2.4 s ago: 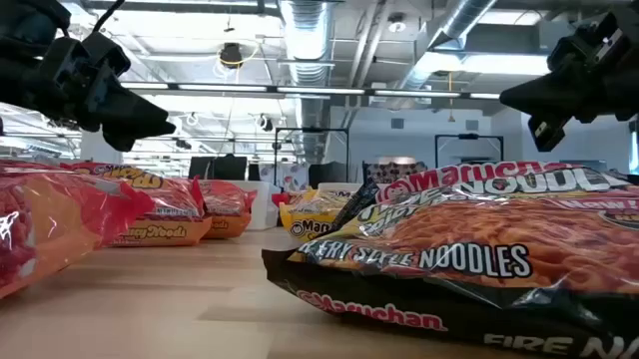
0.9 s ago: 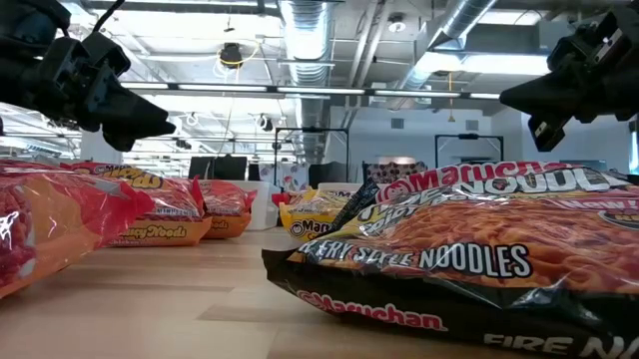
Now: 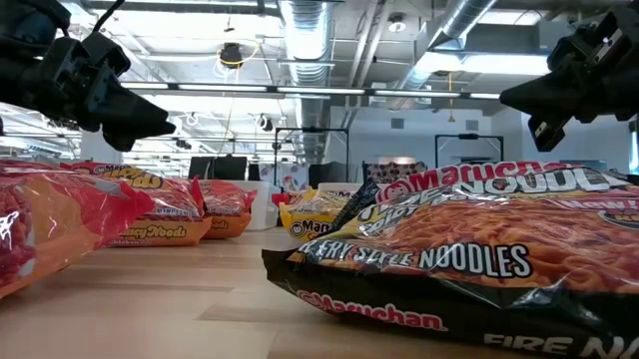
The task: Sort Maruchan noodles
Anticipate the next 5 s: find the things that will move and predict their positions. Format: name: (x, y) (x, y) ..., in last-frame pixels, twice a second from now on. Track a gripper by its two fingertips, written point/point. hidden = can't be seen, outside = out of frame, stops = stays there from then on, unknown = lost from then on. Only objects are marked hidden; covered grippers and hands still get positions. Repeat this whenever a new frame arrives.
robot's left gripper: (173, 129)/(166, 118) (173, 130)/(166, 118) (173, 131)/(167, 118) (176, 127)/(174, 110) (177, 127)/(179, 107) (177, 128)/(180, 109) (176, 132)/(179, 112) (176, 131)/(180, 112) (176, 131)/(180, 111) (174, 137)/(177, 118) (174, 137)/(177, 118)
robot's right gripper: (502, 100)/(499, 105) (502, 100)/(499, 105) (501, 99)/(499, 104) (500, 75)/(497, 80) (501, 56)/(498, 63) (506, 28)/(502, 35) outside/(502, 22) outside (509, 33)/(508, 60) (524, 85)/(526, 110) (532, 135)/(536, 153)

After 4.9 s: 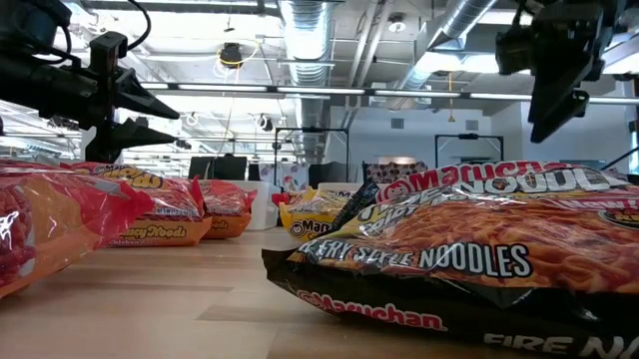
black Fire Noodles packet: hidden hidden hidden hidden (569, 189) (505, 153) (446, 124) (420, 137) (419, 174) (419, 189) (418, 193)
robot's right gripper: (530, 124)/(534, 144) (565, 162)/(562, 176) (580, 192)/(572, 199) (588, 198)/(585, 202) (561, 174)/(561, 175) (484, 114)/(484, 115) (442, 109)/(442, 109) (420, 121)/(420, 121) (419, 163)/(419, 162) (422, 179)/(422, 179) (420, 180)/(419, 177)

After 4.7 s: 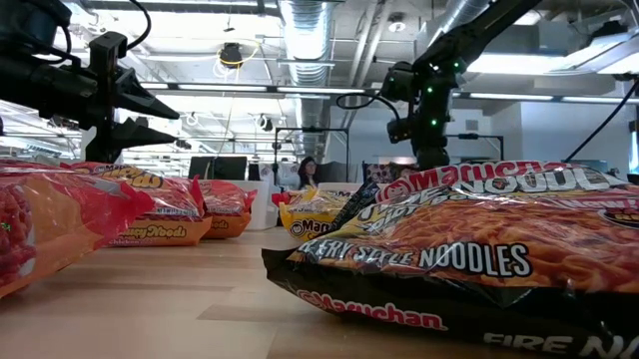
robot's left gripper: (174, 138)/(177, 118) (174, 137)/(177, 118) (174, 137)/(177, 118) (174, 137)/(177, 118) (173, 138)/(176, 118) (178, 95)/(177, 70) (169, 40)/(164, 11) (157, 68)/(158, 43) (138, 125)/(139, 104) (129, 160)/(131, 142) (124, 184)/(127, 166)
robot's right gripper: (420, 179)/(420, 178) (420, 180)/(420, 175) (426, 167)/(424, 159) (415, 122)/(419, 116) (405, 76)/(415, 77) (388, 24)/(398, 36) (384, 11)/(393, 24) stops

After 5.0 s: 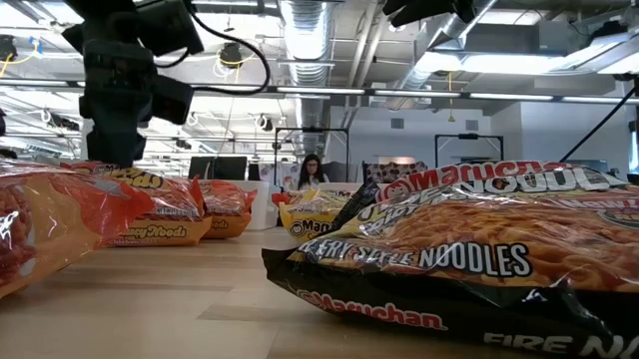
orange Saucy Noods packet: (135, 205) (136, 207) (143, 203) (156, 170) (166, 147) (158, 186) (149, 189) (147, 198) (151, 214) (151, 215) (153, 209)
robot's left gripper: (124, 184)/(127, 166) (117, 193)/(118, 176) (130, 179)/(130, 179) (156, 132)/(156, 132) (169, 98)/(169, 98) (152, 146)/(152, 146) (141, 146)/(141, 144) (141, 164)/(135, 147) (122, 208)/(116, 192) (116, 203)/(112, 191) (127, 181)/(127, 181)

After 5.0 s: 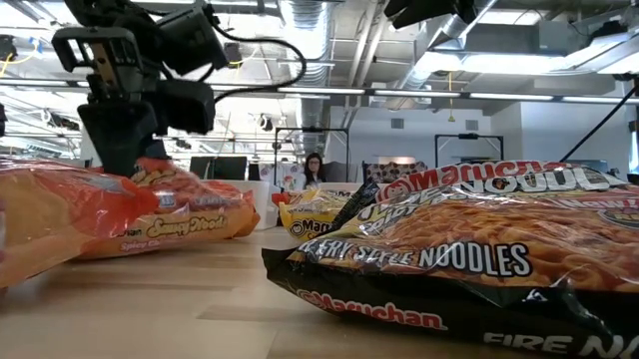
orange Saucy Noods packet: (153, 209) (171, 161) (177, 179) (157, 188) (155, 192) (155, 196) (171, 194) (198, 193) (206, 191) stops
robot's left gripper: (127, 181)/(127, 181) (160, 132)/(160, 132) (172, 141)/(172, 141) (167, 140)/(167, 139) (159, 164)/(152, 149) (162, 159)/(161, 158) (183, 156)/(183, 156) (212, 153)/(212, 153) (214, 148)/(214, 148) stops
robot's right gripper: (385, 14)/(395, 27) (386, 16)/(396, 28) (388, 20)/(398, 31) (388, 21)/(398, 32) (389, 22)/(398, 33) (388, 22)/(398, 33) (389, 22)/(398, 33) (385, 23)/(393, 35) (346, 40)/(353, 50) (305, 54)/(306, 68) (273, 82)/(274, 95)

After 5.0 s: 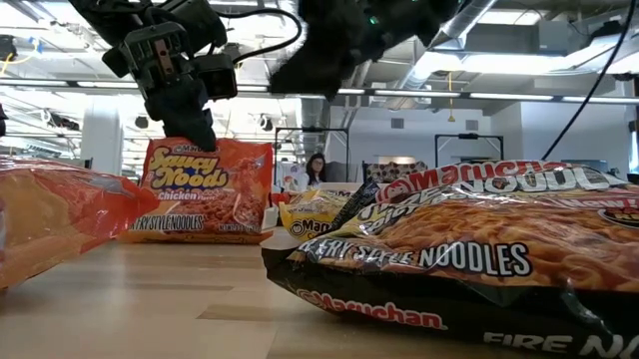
orange Saucy Noods packet: (204, 190) (206, 190) (214, 189) (216, 190) (218, 190) (222, 205) (226, 209) (240, 190) (258, 160) (287, 132) (313, 127)
robot's left gripper: (213, 147)/(213, 147) (215, 146)/(215, 146) (226, 141)/(226, 141) (227, 141)/(227, 141) (227, 140)/(227, 140) (233, 137)/(233, 137) (235, 137)/(235, 137) (239, 125)/(239, 125) (241, 71)/(241, 71) (240, 53)/(240, 53) (242, 60)/(242, 60)
robot's right gripper: (273, 82)/(274, 95) (247, 102)/(250, 115) (248, 103)/(252, 116) (257, 119)/(260, 129) (249, 145)/(253, 155) (258, 171)/(263, 181) (274, 187)/(274, 187) (276, 146)/(276, 146) (278, 116)/(278, 116) (300, 93)/(300, 94) (348, 108)/(348, 108)

